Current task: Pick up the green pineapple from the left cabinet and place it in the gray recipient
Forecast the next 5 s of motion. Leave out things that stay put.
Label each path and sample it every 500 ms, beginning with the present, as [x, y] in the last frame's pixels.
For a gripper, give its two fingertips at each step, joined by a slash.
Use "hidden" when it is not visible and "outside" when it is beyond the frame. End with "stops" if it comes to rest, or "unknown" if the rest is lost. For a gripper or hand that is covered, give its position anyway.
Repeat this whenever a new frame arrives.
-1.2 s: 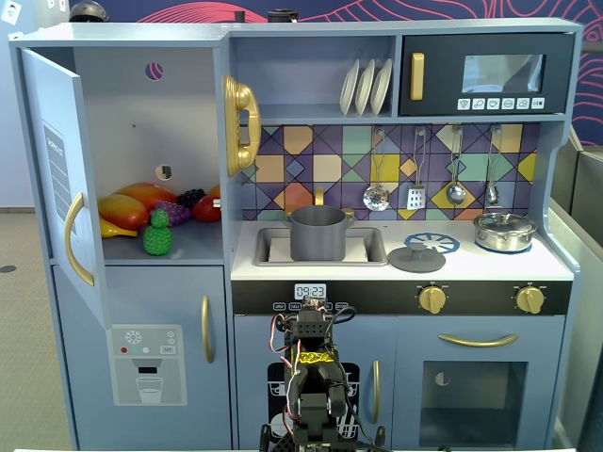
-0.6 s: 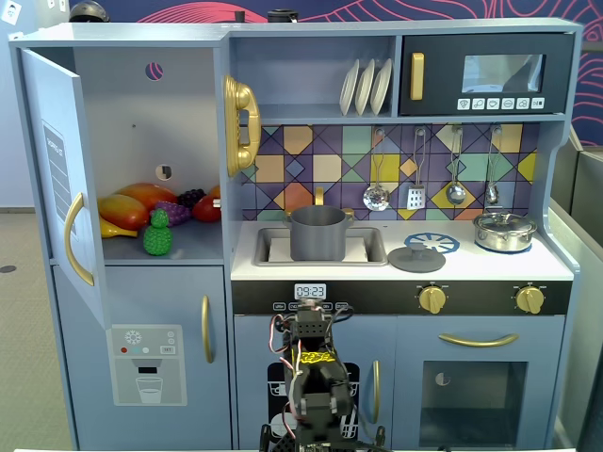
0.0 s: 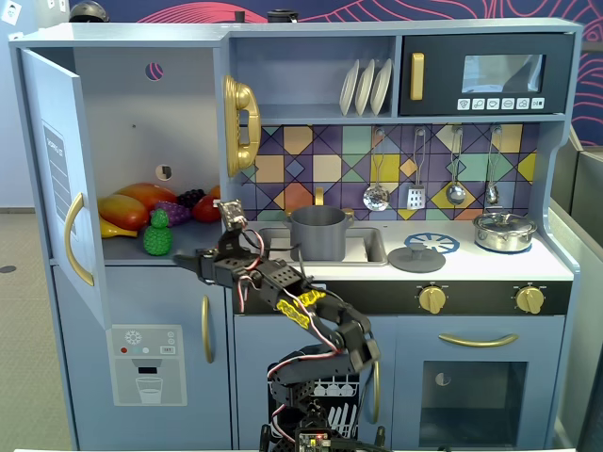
green toy pineapple: [157, 234] [157, 234] [157, 234] [157, 234] [157, 226] [155, 213] hidden hidden hidden hidden hidden
black robot gripper: [172, 259]/[175, 256] [152, 252]/[156, 249] [138, 247]/[149, 241] [133, 243]/[159, 234] [133, 231]/[164, 223] [162, 215]/[189, 209] [225, 206]/[251, 203] [289, 197]/[314, 196] [305, 215]/[323, 215] [309, 240]/[320, 240] [312, 264]/[318, 264]

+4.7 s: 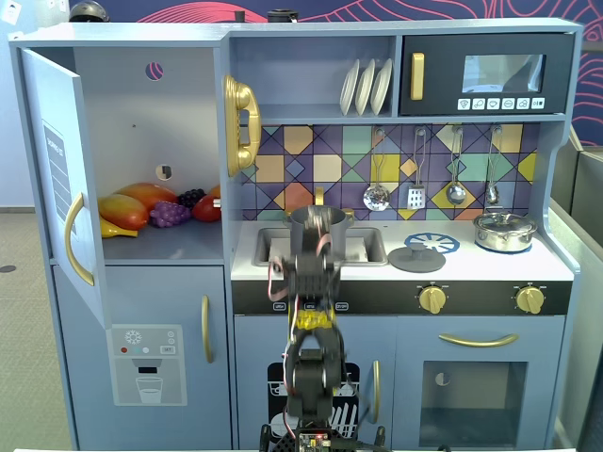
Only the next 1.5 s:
black robot gripper: [311, 250]/[318, 250] [312, 274]/[318, 274] [313, 299]/[318, 299] [314, 318]/[318, 318]

